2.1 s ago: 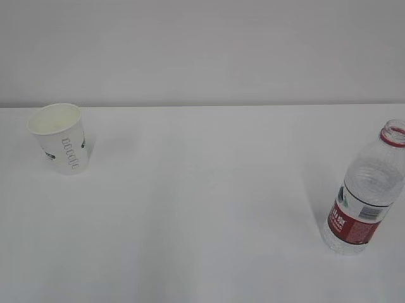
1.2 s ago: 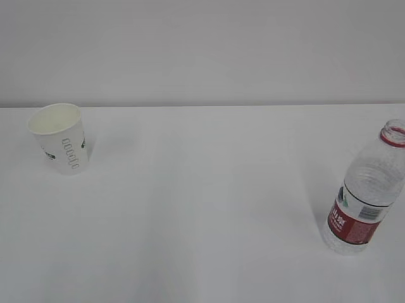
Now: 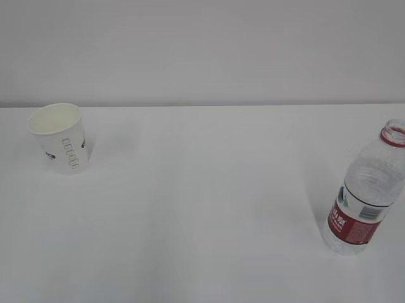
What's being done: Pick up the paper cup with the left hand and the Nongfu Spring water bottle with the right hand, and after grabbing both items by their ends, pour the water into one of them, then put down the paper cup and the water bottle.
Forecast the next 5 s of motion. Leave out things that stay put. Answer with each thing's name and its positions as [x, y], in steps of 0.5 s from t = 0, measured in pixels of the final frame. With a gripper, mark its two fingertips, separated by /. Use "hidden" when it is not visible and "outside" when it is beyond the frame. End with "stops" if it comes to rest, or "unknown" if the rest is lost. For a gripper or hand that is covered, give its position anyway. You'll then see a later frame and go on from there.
robot's left gripper: outside outside outside outside outside outside outside outside outside outside outside/[4, 122]
robot's right gripper: outside outside outside outside outside outside outside outside outside outside [389, 73]/outside

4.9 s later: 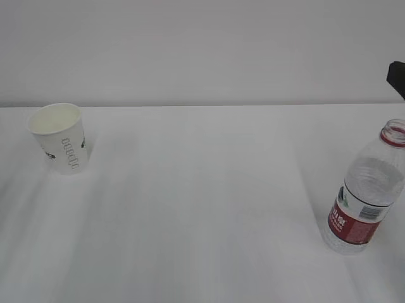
robot's left gripper: outside outside/[27, 125] [3, 121]/[29, 124] [4, 120]/[30, 123] [4, 119]/[31, 122] [9, 120]/[35, 125] [9, 120]/[35, 125] [9, 120]/[35, 125] [13, 121]/[39, 127] stops
robot's right gripper: [394, 74]/outside [367, 85]/outside [358, 99]/[403, 81] [353, 113]/[396, 98] [358, 125]/[401, 114] [341, 147]/[380, 135] [352, 165]/[393, 157] [345, 188]/[385, 178] [337, 208]/[374, 197] [336, 201]/[374, 190] [330, 212]/[366, 201]

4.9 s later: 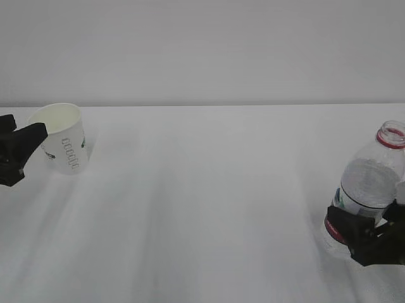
clear water bottle with red label: [362, 192] [362, 192] [362, 191] [362, 190] [363, 189] [363, 189] [376, 184] [394, 173] [401, 161] stops
robot's left gripper: [14, 121]/[39, 127] [14, 121]/[39, 127] [14, 121]/[40, 127] [14, 121]/[40, 127] [14, 121]/[40, 127] [14, 124]/[40, 130] [14, 127]/[40, 132] [10, 131]/[36, 136] [6, 133]/[33, 136] [9, 135]/[35, 138] [13, 157]/[44, 156]
robot's right gripper: [332, 216]/[368, 205] [328, 206]/[363, 196] [328, 209]/[358, 199] [328, 208]/[358, 199] [330, 207]/[355, 199] [330, 207]/[355, 199] [344, 201]/[371, 196] [368, 185]/[398, 183] [375, 174]/outside [373, 174]/[402, 175] [371, 175]/[401, 175]

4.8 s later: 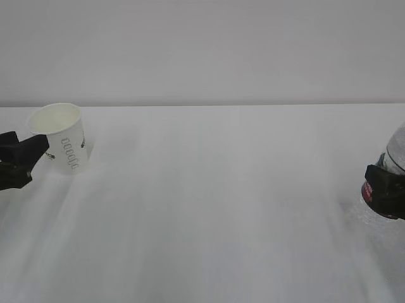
white paper cup: [61, 138] [61, 137] [60, 137] [60, 137] [60, 135] [61, 134] [62, 135] [64, 135] [66, 135] stops
robot's left gripper: [15, 139]/[40, 140] [17, 178]/[51, 176] [31, 168]/[63, 167] [41, 163]/[73, 161] [46, 154]/[78, 153] [50, 152]/[81, 151] [53, 156]/[84, 156] [53, 156]/[84, 156] [56, 156]/[87, 157] [58, 148]/[88, 149] [58, 140]/[88, 141]

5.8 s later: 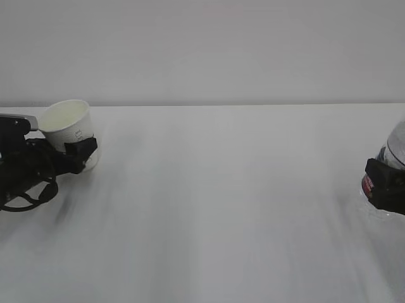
white paper cup: [72, 134] [92, 135] [113, 137] [134, 139] [166, 147] [221, 148] [266, 181] [275, 189] [275, 189] [302, 195] [307, 197]
robot's left gripper: [66, 141]/[90, 143] [77, 142]/[99, 144] [88, 132]/[107, 137] [134, 143]/[152, 152] [165, 152]/[182, 164] [222, 147]/[240, 164] [259, 181]/[279, 203] [268, 191]/[288, 213] [268, 191]/[288, 213] [292, 198]/[314, 224] [294, 198]/[317, 222]
robot's right gripper: [372, 168]/[402, 167] [372, 168]/[402, 167] [372, 168]/[402, 167] [372, 168]/[402, 167] [372, 168]/[402, 167] [372, 168]/[402, 167] [369, 175]/[398, 175] [373, 177]/[403, 175] [381, 169]/outside [381, 176]/outside [379, 174]/outside

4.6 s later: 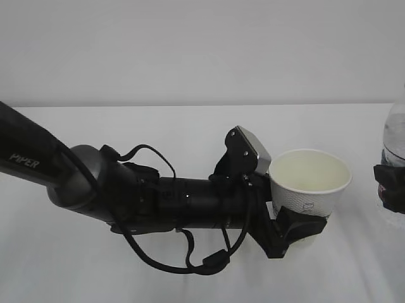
white paper cup: [308, 196] [307, 197] [307, 198] [309, 197] [309, 197] [310, 198] [315, 201] [320, 208] stops
clear water bottle with red label: [402, 157] [401, 157] [400, 152] [401, 147] [402, 146] [403, 136] [404, 134] [404, 133] [404, 128] stops
robot's left gripper: [295, 196]/[317, 221] [294, 198]/[317, 222] [294, 198]/[317, 223] [296, 198]/[319, 223] [297, 197]/[320, 222] [297, 198]/[320, 223] [304, 201]/[326, 228] [309, 206]/[330, 235] stops
robot's right gripper: [380, 174]/outside [379, 175]/outside [379, 160]/outside [383, 155]/outside [383, 154]/outside [384, 143]/outside [387, 139]/outside [391, 140]/outside [396, 132]/outside [398, 128]/outside [399, 128]/outside

